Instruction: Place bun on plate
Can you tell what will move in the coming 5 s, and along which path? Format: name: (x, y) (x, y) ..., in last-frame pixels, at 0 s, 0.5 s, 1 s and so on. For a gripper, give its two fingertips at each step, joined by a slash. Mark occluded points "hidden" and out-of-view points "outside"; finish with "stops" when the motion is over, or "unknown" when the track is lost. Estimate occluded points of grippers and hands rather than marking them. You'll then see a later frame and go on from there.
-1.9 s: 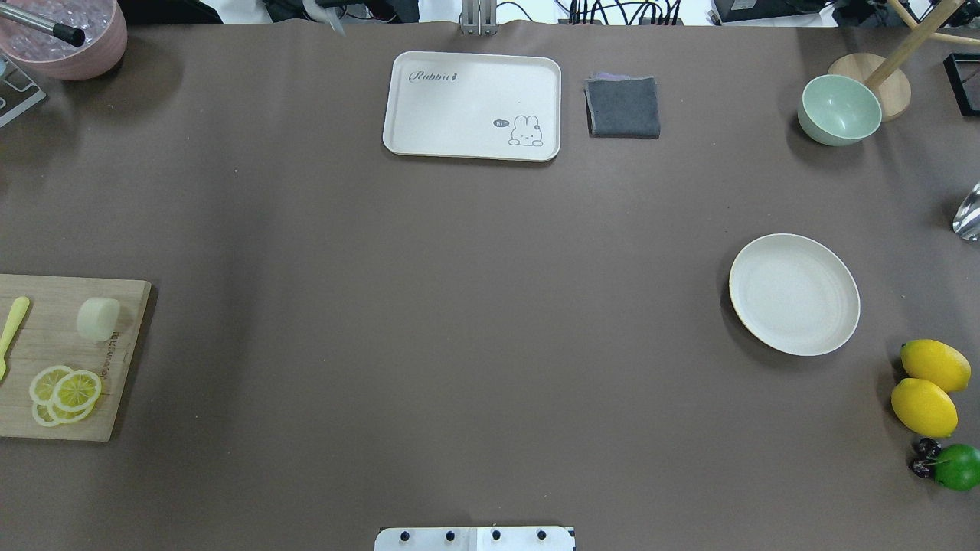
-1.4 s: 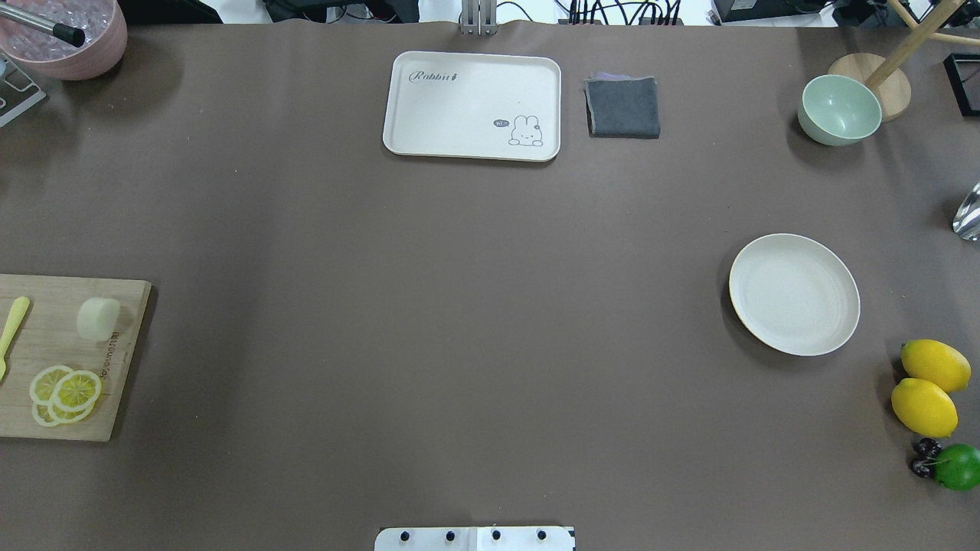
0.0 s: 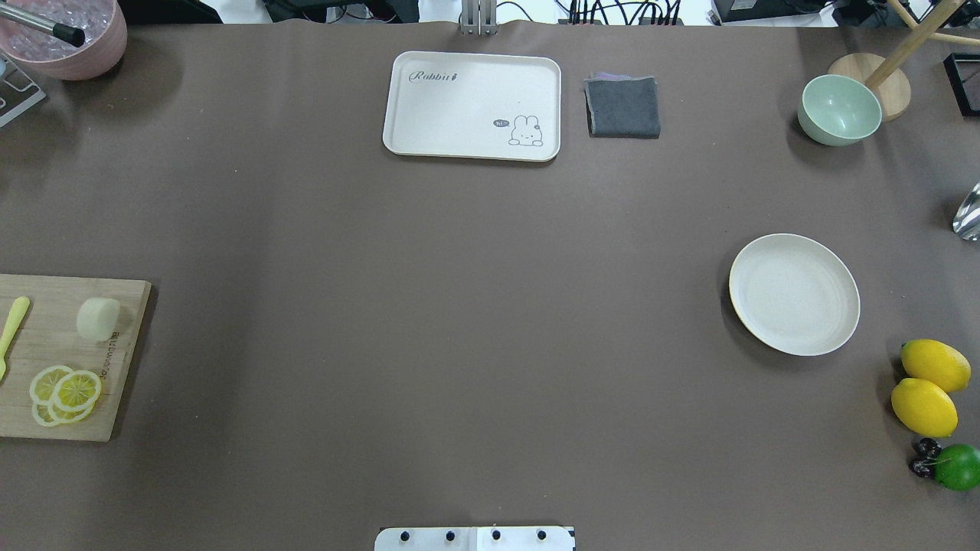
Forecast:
round cream plate: (795, 294) (795, 294) (795, 294) (795, 294) (795, 294) (795, 294) (795, 294) (795, 294) (795, 294) (772, 281) (742, 265)
robot's right gripper: outside outside outside outside outside (890, 242)/(934, 239) (856, 251)/(896, 246) (834, 268)/(866, 259) (827, 278)/(852, 270) (832, 279)/(843, 276) (819, 271)/(821, 271)

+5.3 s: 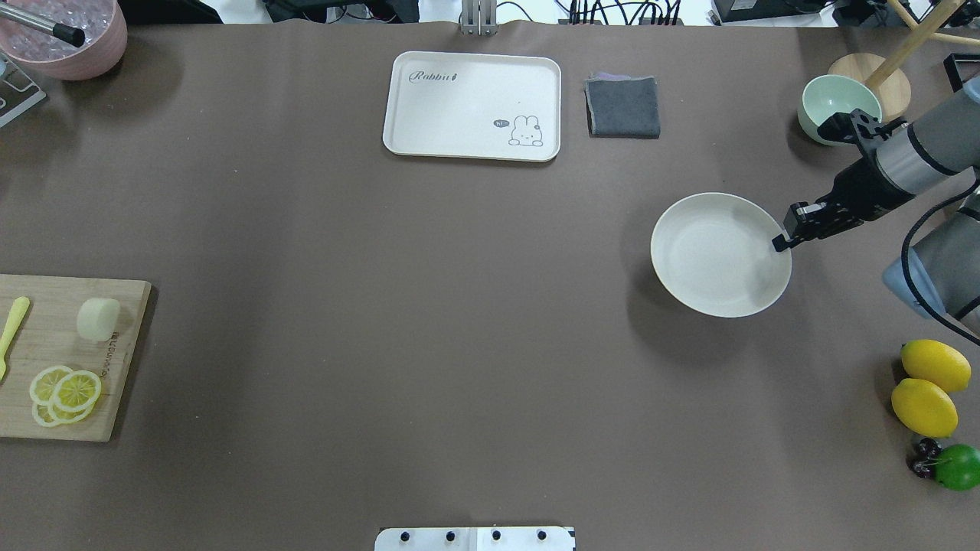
round cream plate: (721, 254) (625, 270) (529, 285) (480, 295) (473, 301) (467, 306) stops
white steamed bun: (98, 318) (98, 318) (98, 318) (98, 318) (98, 318) (98, 318) (101, 318) (117, 314) (218, 291) (318, 269) hidden
robot's left gripper: outside outside/(8, 221) (5, 246)/(61, 250) (44, 284)/(99, 284) (69, 306)/(124, 306) (78, 316)/(125, 317) (88, 324)/(123, 325) (110, 320)/(119, 321) (170, 284)/(179, 284) (299, 254)/(306, 254) (411, 297)/(422, 297)
robot's right gripper: (774, 248)/(776, 248) (664, 255)/(666, 256) (570, 286)/(573, 287) (533, 302)/(535, 302) (530, 305)/(532, 305) (526, 306)/(532, 307) (513, 292)/(548, 302) (528, 268)/(579, 284) (646, 217)/(694, 229) (781, 211)/(830, 214) (869, 228)/(920, 226)

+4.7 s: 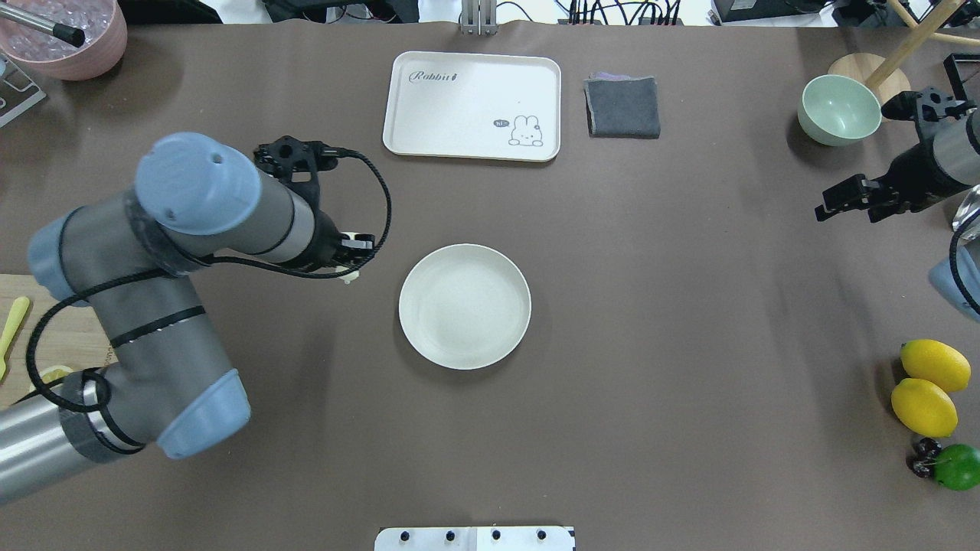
white steamed bun: (351, 262) hidden hidden hidden (467, 320) stops
robot's left gripper: (344, 263)/(353, 263) (431, 307)/(444, 307) (457, 317)/(484, 315) (456, 316)/(491, 313) (432, 289)/(493, 286) (256, 218)/(321, 229) (24, 190)/(84, 208) outside outside outside outside
robot's right gripper: (817, 215)/(867, 216) (883, 234)/(934, 231) (906, 245)/(957, 243) (927, 254)/(978, 253) (948, 258)/outside outside outside outside outside outside outside

